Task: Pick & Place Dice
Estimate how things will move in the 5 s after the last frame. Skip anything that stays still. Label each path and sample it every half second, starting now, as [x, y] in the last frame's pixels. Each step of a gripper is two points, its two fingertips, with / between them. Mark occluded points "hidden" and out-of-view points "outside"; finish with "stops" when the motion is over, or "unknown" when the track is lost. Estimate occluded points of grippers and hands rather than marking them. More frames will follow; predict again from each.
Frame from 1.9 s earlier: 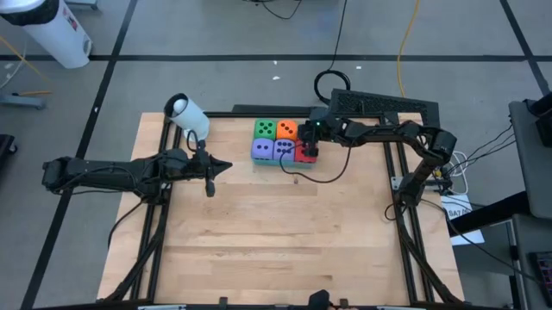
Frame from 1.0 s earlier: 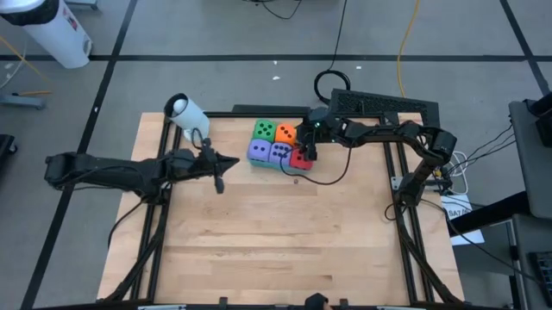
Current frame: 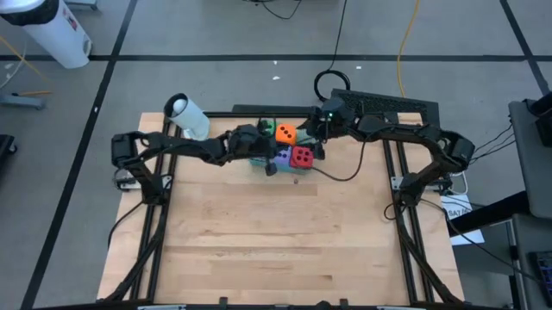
robot's left gripper: [288, 145]/[288, 146] [301, 137]/[301, 137] [298, 138]/[298, 138] [262, 145]/[262, 145] [236, 147]/[236, 147] [237, 151]/[237, 152] [237, 157]/[237, 157] [239, 156]/[239, 156] [239, 155]/[239, 156] [245, 160]/[245, 160] [240, 174]/[240, 174]
robot's right gripper: [297, 143]/[297, 129] [303, 146]/[302, 133] [302, 145]/[301, 131] [298, 138]/[300, 125] [303, 155]/[303, 155] [313, 178]/[313, 178] [311, 186]/[311, 186] [305, 175]/[305, 175] [308, 164]/[308, 164] [301, 165]/[301, 165] [301, 166]/[301, 166]

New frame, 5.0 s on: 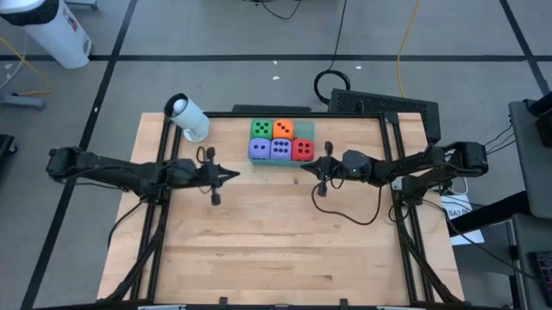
tiny translucent die: [296, 181] [296, 181] [296, 181] [296, 181] [296, 181] [295, 182] [294, 185] [295, 176] [299, 150] [302, 130] [301, 128]
robot's left gripper: [240, 174]/[240, 174] [226, 172]/[226, 172] [222, 166]/[222, 166] stops
robot's right gripper: [301, 166]/[301, 166] [301, 164]/[302, 164] [302, 180]/[304, 174] [297, 188]/[302, 177] [294, 187]/[299, 177] [293, 186]/[298, 178] [296, 184]/[297, 182] [290, 185]/[290, 182] [303, 140]/[305, 137] [300, 131]/[302, 128] [297, 129]/[303, 121]

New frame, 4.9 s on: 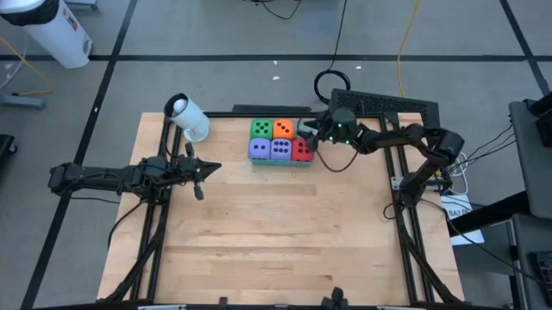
tiny translucent die: [301, 128] [302, 126] [301, 126] [302, 129] [294, 176] stops
robot's left gripper: [221, 165]/[222, 166] [221, 165]/[222, 166] [221, 165]/[222, 166] [221, 165]/[222, 166] [227, 163]/[227, 163] [257, 154]/[257, 154] [288, 138]/[288, 138] [301, 133]/[301, 133] [297, 127]/[297, 127] [287, 132]/[287, 132] [244, 156]/[244, 156]
robot's right gripper: [298, 130]/[304, 122] [299, 127]/[303, 120] [301, 127]/[302, 125] [299, 128]/[307, 118] [298, 134]/[303, 119] [296, 135]/[300, 120] [295, 134]/[300, 118] [295, 133]/[300, 118] [294, 134]/[299, 118] [299, 134]/[305, 119] [297, 148]/[299, 133]

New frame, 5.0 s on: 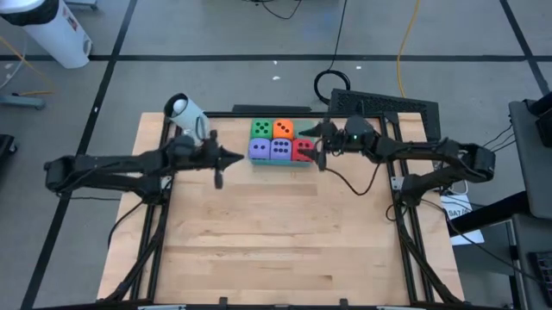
tiny translucent die: [294, 176] [294, 176] [294, 176] [294, 176] [294, 176] [294, 176] [294, 176] [293, 180] [292, 186] [295, 167] [299, 142]
robot's right gripper: [297, 148]/[299, 133] [297, 187]/[300, 172] [294, 196]/[299, 181] [294, 186]/[303, 174] [292, 186]/[299, 174] [293, 180]/[299, 171] [294, 175]/[299, 168] [294, 174]/[298, 170] [291, 184]/[292, 181] [288, 193]/[288, 189] [295, 150]/[296, 147]

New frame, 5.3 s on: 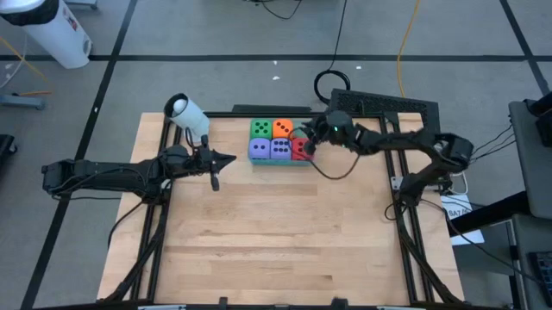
tiny translucent die: [302, 127] [301, 129] [299, 136] [298, 139] [298, 139] [301, 138] [307, 134] stops
robot's left gripper: [236, 157]/[236, 158] [236, 156]/[236, 157] [242, 156]/[242, 157] [277, 143]/[277, 143] [298, 131]/[298, 131] [296, 127]/[296, 127] [282, 129]/[282, 129] [227, 141]/[227, 141] [206, 157]/[206, 157] stops
robot's right gripper: [300, 126]/[301, 124] [294, 132]/[297, 124] [291, 139]/[295, 123] [291, 139]/[295, 123] [291, 140]/[295, 124] [290, 141]/[294, 125] [295, 139]/[299, 124] [326, 136]/[326, 133] [344, 149]/[344, 149] [347, 165]/[347, 165] [354, 162]/[354, 162]

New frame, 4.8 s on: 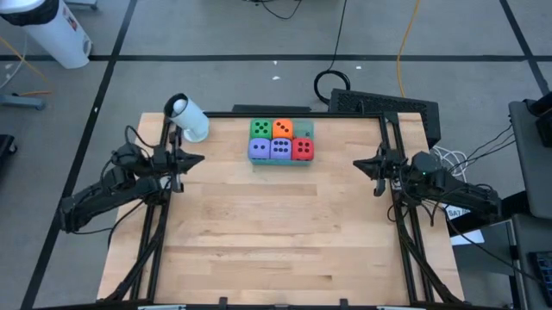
robot's left gripper: [205, 157]/[205, 157] [212, 164]/[212, 164] [215, 163]/[215, 163] stops

